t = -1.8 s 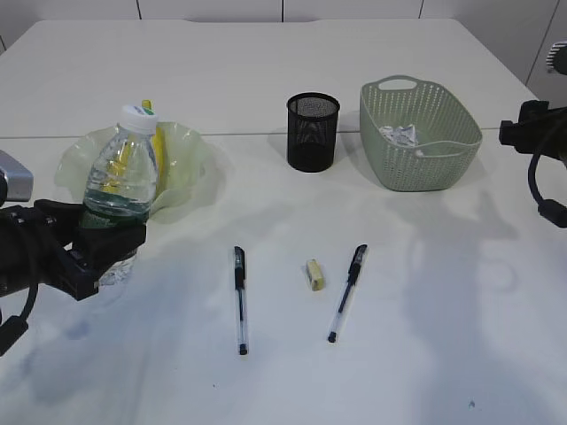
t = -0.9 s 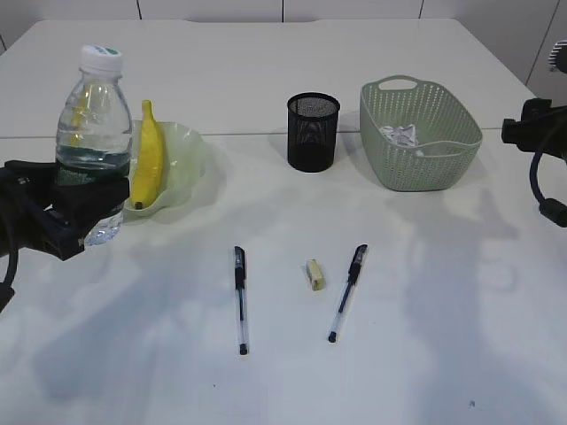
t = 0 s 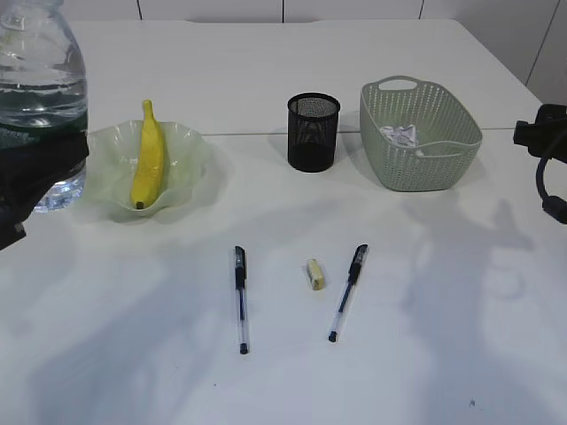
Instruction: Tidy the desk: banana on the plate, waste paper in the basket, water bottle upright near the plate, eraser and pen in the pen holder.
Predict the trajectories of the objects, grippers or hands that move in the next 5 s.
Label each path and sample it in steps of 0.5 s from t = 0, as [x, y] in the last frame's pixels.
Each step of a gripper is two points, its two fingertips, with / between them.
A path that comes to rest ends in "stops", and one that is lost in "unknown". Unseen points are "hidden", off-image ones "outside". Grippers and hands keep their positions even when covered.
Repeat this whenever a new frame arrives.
clear water bottle with green label: [42, 96] [31, 103] [27, 117] [49, 153] [65, 168] [71, 181] [80, 201] [76, 198] [78, 200] [82, 206] [85, 212]
robot's left gripper: [49, 118]/[79, 142] [29, 134]/[61, 153] [21, 134]/[53, 151] [55, 177]/[83, 189] [73, 193]/[98, 202] [78, 203]/[103, 212] [86, 224]/[111, 232] [83, 221]/[108, 228] [82, 221]/[107, 230] [97, 233]/[120, 247] [96, 220]/[119, 238]
robot's right gripper: [552, 123]/outside [553, 123]/outside [553, 123]/outside [553, 123]/outside [553, 123]/outside [553, 123]/outside [553, 123]/outside [557, 119]/outside [561, 116]/outside stops

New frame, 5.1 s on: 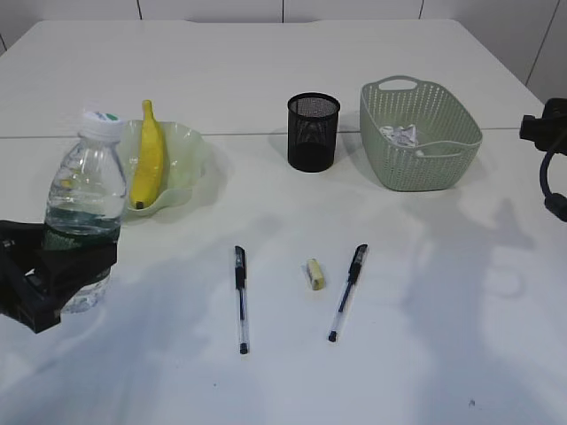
clear water bottle with green label: [86, 213] [78, 214] [71, 215] [64, 217] [61, 220] [51, 208] [48, 208] [54, 217] [59, 224] [64, 231] [63, 230]
robot's left gripper: [88, 235]/[112, 252] [71, 240]/[97, 255] [68, 238]/[95, 253] [67, 237]/[95, 252] [64, 240]/[92, 255] [49, 224]/[78, 241] [51, 227]/[80, 244] [58, 243]/[86, 259] [59, 244]/[86, 260] [67, 253]/[93, 270] [67, 253]/[93, 270]

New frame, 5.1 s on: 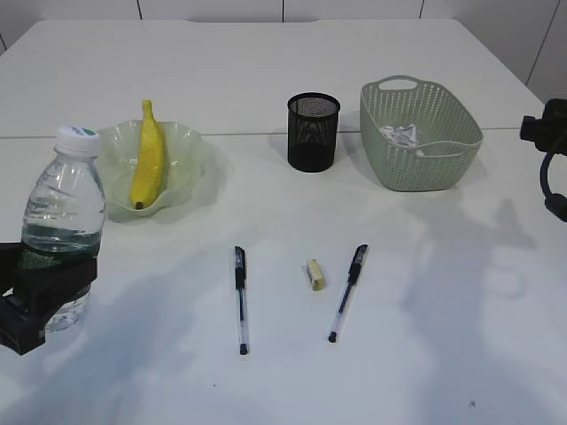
clear water bottle with green label: [63, 230] [61, 229] [66, 251] [68, 260] [54, 243] [30, 198] [15, 151] hidden [0, 66] hidden [0, 128]
robot's left gripper: [66, 252]/[92, 269] [64, 250]/[90, 266] [66, 272]/[92, 284] [70, 286]/[95, 297] [50, 271]/[79, 281] [34, 220]/[65, 227] outside/[29, 161] outside outside/[5, 71] outside outside/[1, 131]
robot's right gripper: [562, 117]/outside [564, 115]/outside outside outside outside outside outside outside outside outside outside

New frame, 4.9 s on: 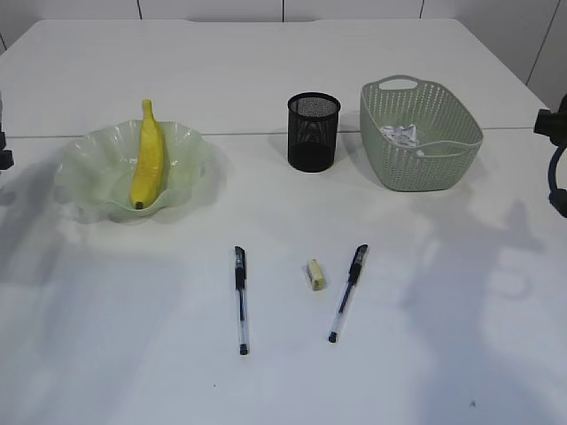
clear water bottle with green label: [0, 128] [0, 128] [0, 121] [0, 93] [0, 70] [0, 65] [0, 93] [2, 124] [5, 138] stops
robot's left gripper: outside/[1, 132] outside/[1, 131] outside/[1, 123] outside/[3, 90] outside/[7, 71] outside outside/[4, 86] outside/[18, 121] [1, 144]/[27, 140] [6, 152]/[32, 148] [7, 152]/[32, 148]

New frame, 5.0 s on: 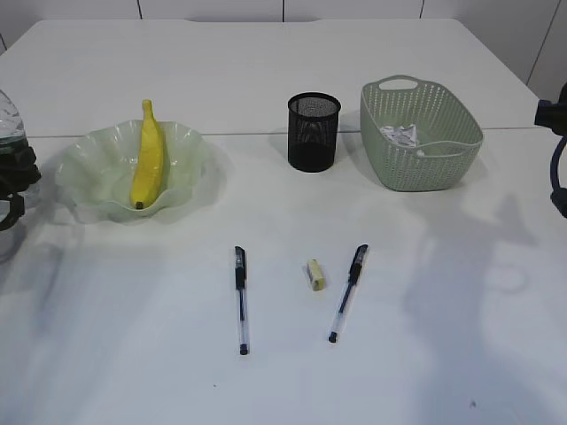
robot's left gripper: [7, 152]/[32, 148] [6, 152]/[31, 148] [5, 152]/[30, 147] [4, 146]/[30, 142] [11, 147]/[36, 144] [20, 147]/[45, 144] [21, 148]/[46, 145] [13, 148]/[38, 145] [6, 148]/[31, 145] stops

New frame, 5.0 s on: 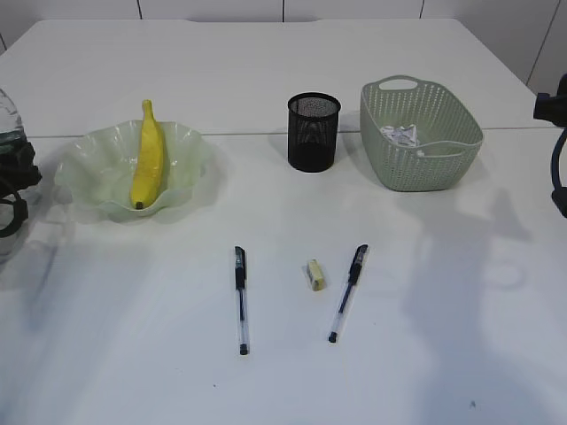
robot's left gripper: [8, 149]/[34, 147] [9, 149]/[35, 147] [9, 149]/[37, 147] [9, 152]/[41, 149] [9, 158]/[42, 154] [9, 160]/[44, 154] [5, 149]/[41, 143] [12, 141]/[48, 135] [2, 121]/[39, 116] outside/[27, 87] outside/[9, 47]

